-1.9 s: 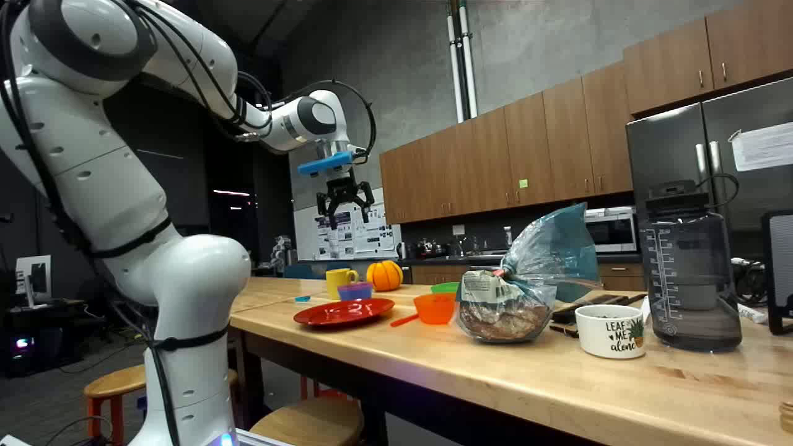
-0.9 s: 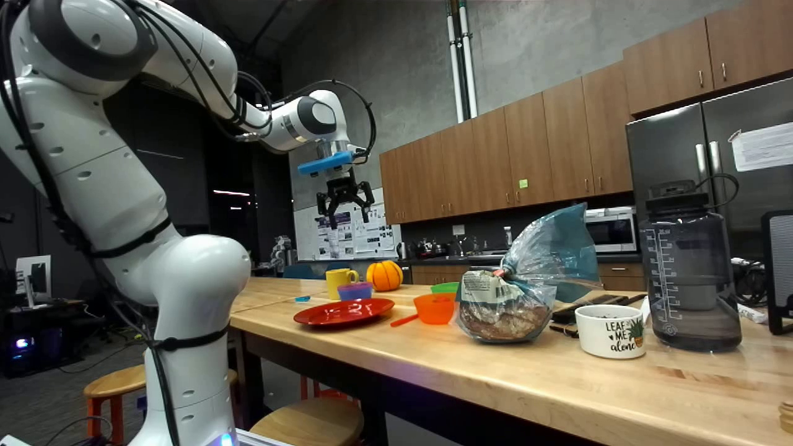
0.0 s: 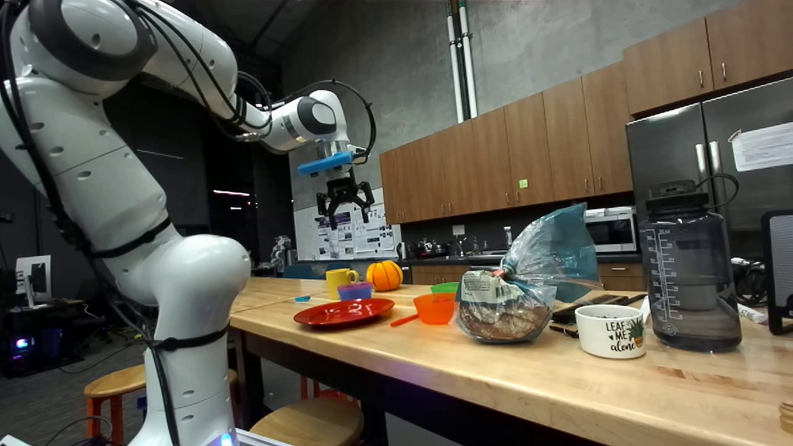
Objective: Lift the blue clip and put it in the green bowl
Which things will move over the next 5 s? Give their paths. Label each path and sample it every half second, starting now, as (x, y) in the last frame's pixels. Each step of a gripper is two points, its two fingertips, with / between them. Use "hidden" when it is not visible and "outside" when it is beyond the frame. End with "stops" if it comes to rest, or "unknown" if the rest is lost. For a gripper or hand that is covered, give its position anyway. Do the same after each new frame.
gripper: (366, 225)/(337, 231) (371, 233)/(342, 239) (375, 246)/(346, 250) (375, 252)/(348, 256) (372, 258)/(345, 262) (372, 259)/(345, 264) (369, 260)/(342, 265) (350, 265)/(324, 268) (333, 268)/(308, 272) (321, 273)/(298, 278) (313, 279)/(292, 286)

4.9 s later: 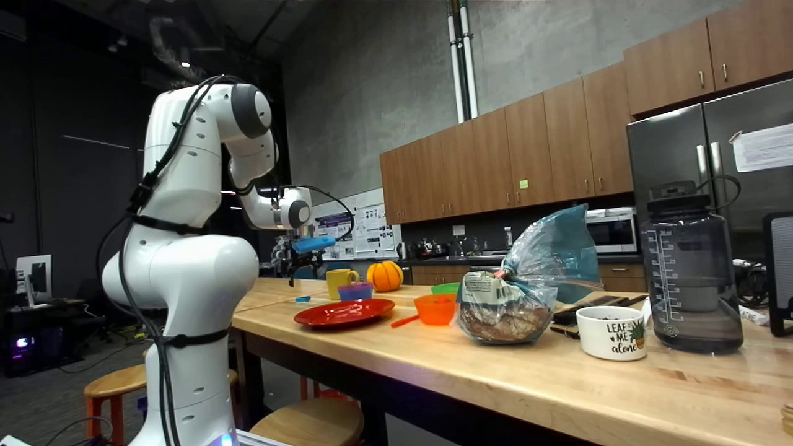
blue clip: (302, 299) (302, 299) (302, 299) (302, 299) (302, 300) (312, 295) (322, 284) (339, 277) (361, 277) (383, 276) (400, 276)
gripper: (315, 278)/(293, 285) (308, 286)/(288, 292) (315, 292)/(295, 298) (315, 292)/(296, 297) (306, 297)/(295, 301) (308, 296)/(306, 296) (322, 284)/(320, 284) (330, 272)/(328, 273) (353, 277)/(350, 277) (383, 278)/(380, 279) (404, 277)/(401, 278)

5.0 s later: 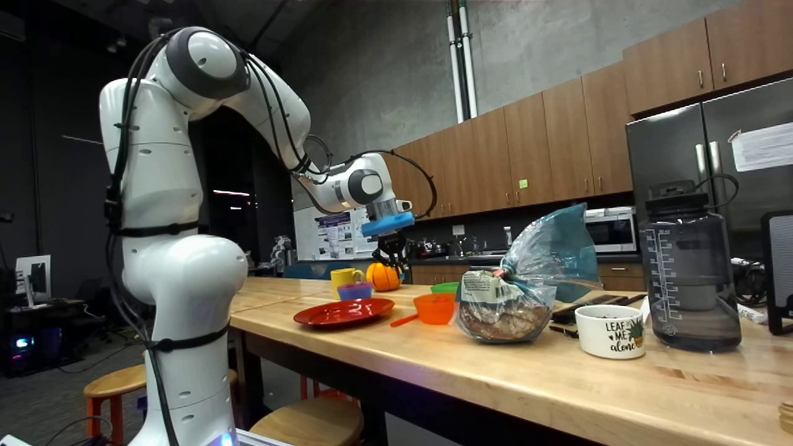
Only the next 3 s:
blue clip: (400, 276) (405, 279) (418, 280) (428, 276) (437, 273) hidden hidden
gripper: (404, 277)/(401, 278) (409, 281)/(406, 282) (423, 281)/(420, 282) (438, 278)/(435, 280) (442, 277)/(438, 279) (439, 272)/(424, 280) (413, 263)/(391, 269)

